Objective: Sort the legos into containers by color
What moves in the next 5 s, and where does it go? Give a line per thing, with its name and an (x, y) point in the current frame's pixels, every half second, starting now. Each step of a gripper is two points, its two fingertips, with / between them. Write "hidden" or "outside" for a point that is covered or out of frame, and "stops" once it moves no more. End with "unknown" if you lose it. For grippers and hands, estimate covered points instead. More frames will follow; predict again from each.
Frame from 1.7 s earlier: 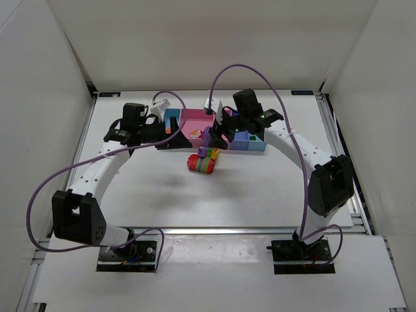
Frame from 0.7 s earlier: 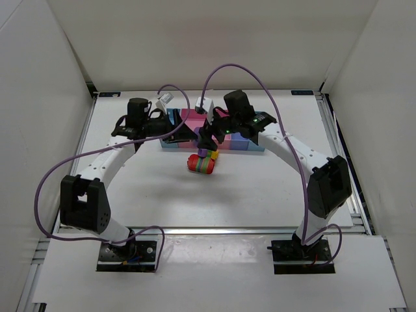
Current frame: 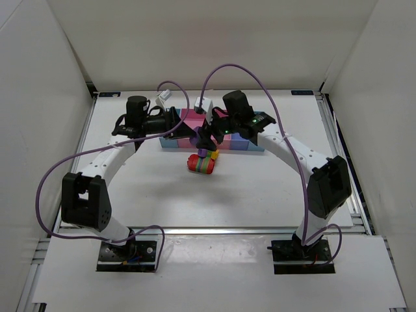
rounded purple lego brick: (196, 136) (196, 134) (195, 131) (197, 127) (217, 121) (232, 121) (240, 125) (239, 125) (239, 130) (237, 133) hidden
green lego brick: hidden hidden hidden (226, 155) (245, 159) (254, 162) (255, 161) (257, 161) (257, 161) (249, 156) (235, 151)
robot's left gripper: (193, 135)/(196, 133) (191, 136)/(194, 134) (181, 130)/(184, 128) (194, 126)/(197, 125) (221, 121)/(226, 121) (229, 117)/(234, 116) (238, 123)/(243, 123) (237, 124)/(242, 124) (234, 122)/(245, 123) (221, 120)/(228, 120) (208, 136)/(215, 135)
robot's right gripper: (196, 146)/(201, 132) (197, 148)/(202, 134) (205, 158)/(210, 145) (226, 159)/(233, 146) (251, 166)/(260, 154) (254, 165)/(264, 154) (256, 164)/(266, 153) (257, 164)/(268, 153) (257, 165)/(268, 154) (251, 162)/(260, 151) (232, 150)/(239, 137)

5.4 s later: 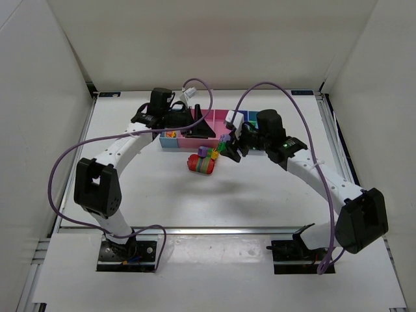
robot's left gripper: (208, 136)/(216, 135) (213, 138)/(222, 137) (214, 136)/(223, 136) (218, 135)/(223, 135) (218, 135)/(223, 135) (218, 135)/(222, 134) (218, 129)/(220, 129) (215, 136)/(224, 135) (217, 141)/(226, 141) (220, 142)/(227, 143) (221, 140)/(225, 140)
robot's right gripper: (221, 152)/(227, 138) (220, 146)/(227, 133) (219, 143)/(227, 131) (217, 144)/(225, 132) (217, 145)/(225, 132) (218, 144)/(225, 132) (224, 156)/(231, 143) (224, 155)/(231, 143) (221, 149)/(228, 137) stops

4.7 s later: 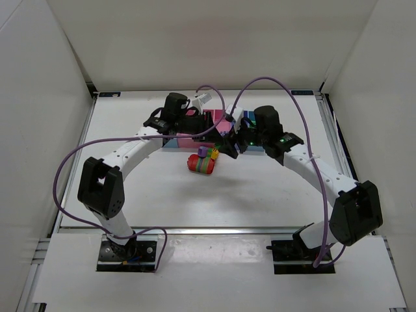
green lego brick: (220, 144) (220, 143) (219, 140) (211, 143) (208, 146) (209, 146) (211, 137) (208, 134) (203, 128) (207, 121) (238, 126)
small square purple lego brick: hidden hidden (213, 146) (195, 189) (198, 196) (199, 199) stops
purple lego piece with orange print: (225, 137) (226, 137) (227, 135) (216, 139) (216, 142) (217, 142) (219, 134) (220, 137) (224, 141) (244, 143) (270, 138)
robot's left gripper: (221, 141)/(225, 141) (221, 139)/(226, 139) (219, 135)/(222, 134) (210, 139)/(212, 138) (206, 144)/(209, 143) (210, 142)/(212, 141) (212, 134)/(213, 134) (212, 134)/(213, 134) (201, 122)/(202, 121) (207, 114)/(210, 114) (241, 124)/(245, 124)
robot's right gripper: (218, 149)/(225, 137) (219, 148)/(227, 134) (225, 157)/(236, 139) (237, 151)/(247, 142) (231, 141)/(237, 141) (220, 134)/(222, 134) (217, 135)/(219, 135) (217, 134)/(217, 134) (226, 140)/(227, 140) (248, 139)/(250, 139) (273, 136)/(277, 135)

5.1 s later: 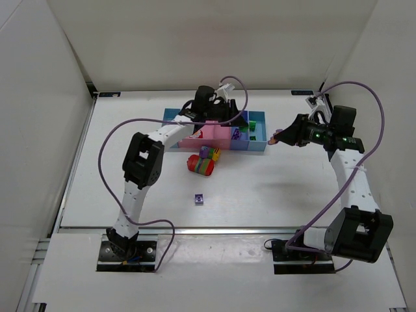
green lego brick: (244, 127) (251, 126) (257, 127) (253, 126) hidden (252, 125) stops
purple lego piece with orange print: (275, 137) (278, 139) (278, 139) (269, 137) (248, 133) (240, 133) stops
robot's left gripper: (243, 124)/(247, 124) (252, 121)/(256, 121) (258, 125)/(264, 126) (249, 115)/(258, 117) (171, 74)/(185, 73) (159, 110)/(169, 104) (148, 111)/(157, 103) (143, 116)/(154, 110) (136, 124)/(147, 118) (129, 125)/(140, 118) (119, 127)/(130, 120)
robot's right gripper: (275, 136)/(279, 135) (280, 138)/(284, 138) (280, 138)/(284, 138) (274, 136)/(279, 136) (246, 130)/(251, 129) (236, 124)/(242, 121) (235, 134)/(240, 125) (215, 197)/(212, 184) (208, 202)/(205, 185) (204, 203)/(200, 188) (200, 205)/(197, 191)

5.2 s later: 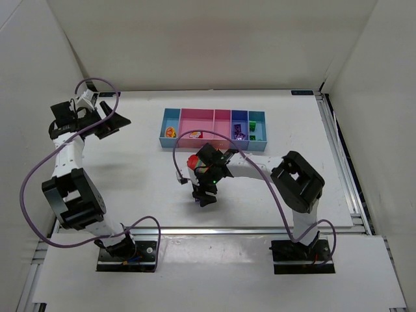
small square purple lego brick: (199, 199) (198, 196) hidden hidden hidden (239, 124) stops
robot's left gripper: (119, 128)/(130, 121) (119, 131)/(129, 123) (125, 133)/(135, 125) (147, 126)/(159, 120) (151, 123)/(163, 118) (151, 123)/(163, 118) (150, 123)/(163, 118) (150, 124)/(163, 119) stops
robot's right gripper: (201, 206)/(197, 193) (198, 200)/(197, 193) (206, 163)/(207, 156) (237, 132)/(241, 128) (237, 134)/(243, 128) (238, 139)/(247, 127) (225, 184)/(227, 169) (221, 169)/(225, 156) (217, 161)/(221, 148) (216, 160)/(218, 152) (216, 160)/(218, 151)

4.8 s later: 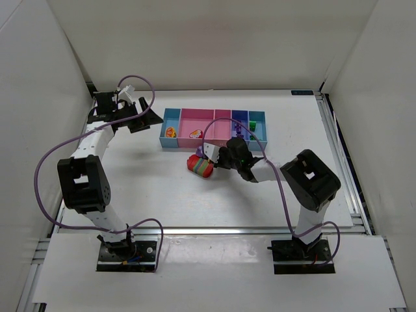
purple, green and yellow lego stack: (206, 155) (205, 155) (205, 155) (205, 155) (205, 155) (207, 151) (207, 154) (203, 162) stops
robot's left gripper: (150, 126)/(162, 120) (150, 127)/(163, 121) (150, 127)/(163, 121) (151, 128)/(163, 122) (151, 129)/(163, 123) (156, 134)/(166, 130) (170, 144)/(174, 150) (185, 150)/(183, 168) (193, 151)/(190, 166) (195, 150)/(193, 163) (196, 153)/(195, 160)
robot's right gripper: (216, 157)/(217, 155) (215, 161)/(219, 147) (215, 166)/(218, 154) (211, 163)/(214, 151) (210, 160)/(212, 153) (213, 156)/(215, 149) (214, 166)/(216, 159) (211, 169)/(211, 163) stops

